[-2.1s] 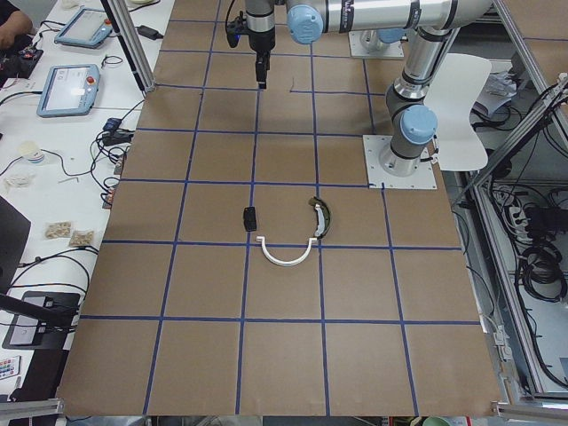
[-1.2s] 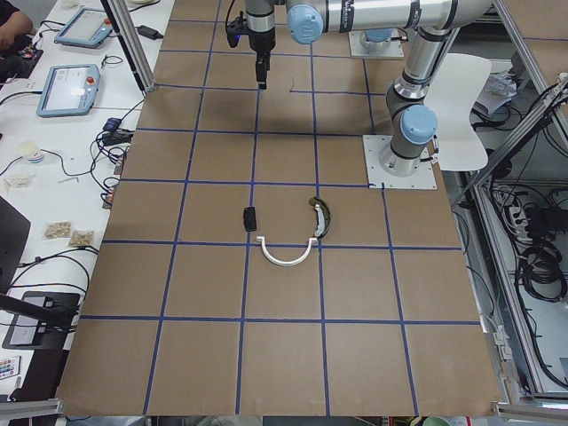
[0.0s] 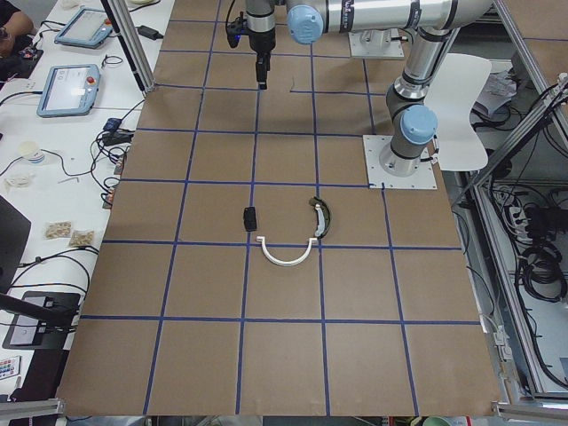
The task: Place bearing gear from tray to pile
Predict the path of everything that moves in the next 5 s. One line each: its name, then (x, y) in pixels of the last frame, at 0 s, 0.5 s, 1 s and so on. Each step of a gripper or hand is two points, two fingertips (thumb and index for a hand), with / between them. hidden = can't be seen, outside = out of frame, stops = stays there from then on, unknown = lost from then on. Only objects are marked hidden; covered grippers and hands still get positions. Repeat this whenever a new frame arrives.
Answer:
robot's right gripper: outside outside outside outside outside outside outside outside (259, 14)/(256, 12) (265, 64)/(264, 62) (274, 95)/(274, 92)

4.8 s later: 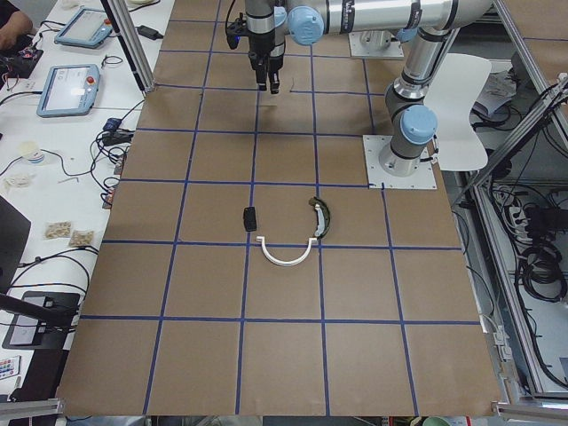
small black bearing gear: (275, 91) (275, 97) (275, 100) (275, 100) (275, 100) (275, 100) (275, 100) (274, 101) (269, 103) (263, 105) (258, 111)
robot's left gripper: (264, 91)/(267, 73) (264, 90)/(267, 73) (262, 91)/(265, 73) (267, 88)/(272, 72) (265, 94)/(271, 78) (266, 101)/(272, 87) (268, 102)/(275, 89) (271, 103)/(278, 91) (274, 104)/(279, 95) (278, 103)/(279, 100) (261, 109)/(263, 105)
robot's right gripper: (274, 90)/(273, 87) (261, 79)/(262, 68) (252, 14)/(257, 3) outside outside outside outside outside outside outside (253, 4)/(253, 1)

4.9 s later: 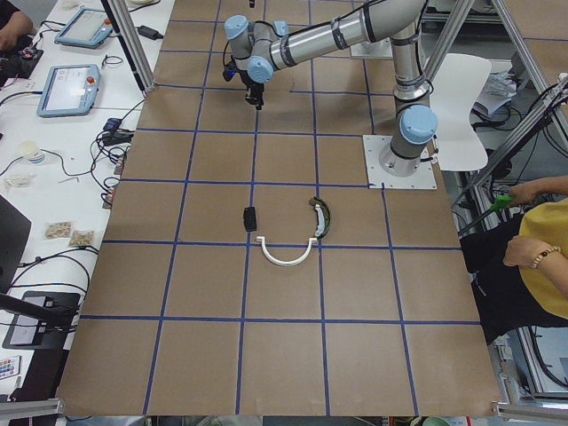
small black bearing gear: (258, 107) (252, 136) (253, 165) (267, 197) (277, 216) (280, 220) (283, 224) stops
green-handled reacher tool: (481, 217) (472, 206) (468, 204) (470, 221) (472, 230) (473, 231) (474, 232) (470, 229) (462, 216) (458, 206) (458, 205)
hand on the left: (509, 203)/(506, 195) (499, 190)/(488, 184) (490, 183)/(475, 179) (484, 186)/(471, 185) (478, 183)/(467, 185) (471, 173)/(462, 176) (464, 164)/(457, 168) stops
hand on the right: (509, 242)/(505, 256) (507, 222)/(504, 232) (501, 206)/(500, 214) (488, 198)/(487, 206) (478, 187)/(478, 196) (471, 174)/(473, 184) (465, 160)/(468, 172) (463, 160)/(467, 170) (462, 163)/(465, 172) stops
robot's left gripper: (264, 108)/(266, 104) (249, 133)/(251, 129) (253, 168)/(255, 162) (268, 206)/(270, 200) (280, 218)/(282, 212) (285, 226)/(286, 220) (284, 231)/(286, 217) (259, 213)/(262, 191) (240, 146)/(244, 129) (253, 105)/(257, 91) (270, 99)/(274, 85)
robot's right gripper: outside (258, 51)/(259, 47) (275, 93)/(275, 90) (267, 84)/(269, 76) (252, 15)/(253, 3) outside outside outside stops

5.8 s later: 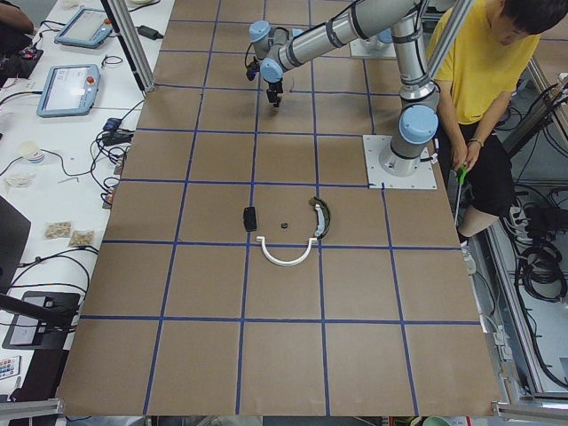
small black bearing gear: (278, 99) (277, 100) (275, 102) (262, 121) (249, 140) (263, 179) (281, 221) stops
green-handled reacher tool: (458, 204) (458, 204) (458, 204) (458, 204) (458, 204) (472, 217) (487, 232) stops
robot's left gripper: (277, 107)/(282, 93) (279, 106)/(282, 98) (278, 103)/(279, 99) (264, 109)/(265, 104) (254, 154)/(254, 148) (277, 202)/(275, 195) (286, 215)/(285, 208) (285, 218)/(283, 211) (284, 221)/(282, 214) (283, 222)/(281, 213) (281, 223)/(278, 207)

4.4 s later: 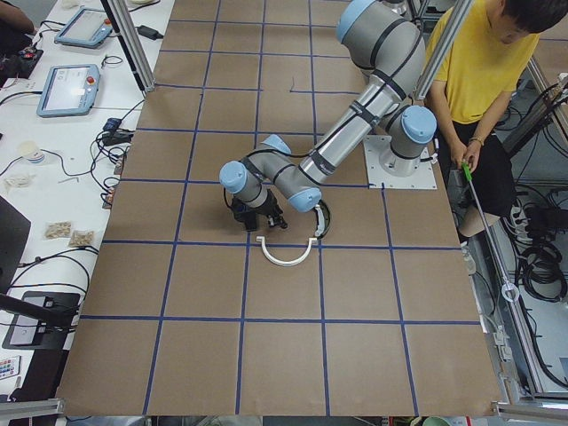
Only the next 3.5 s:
robot's left gripper: (283, 222)/(282, 214) (283, 224)/(279, 209) (262, 208)/(261, 186) (249, 153)/(250, 132) (256, 97)/(258, 79) (262, 89)/(261, 72) (267, 81)/(267, 62) (268, 83)/(269, 64)

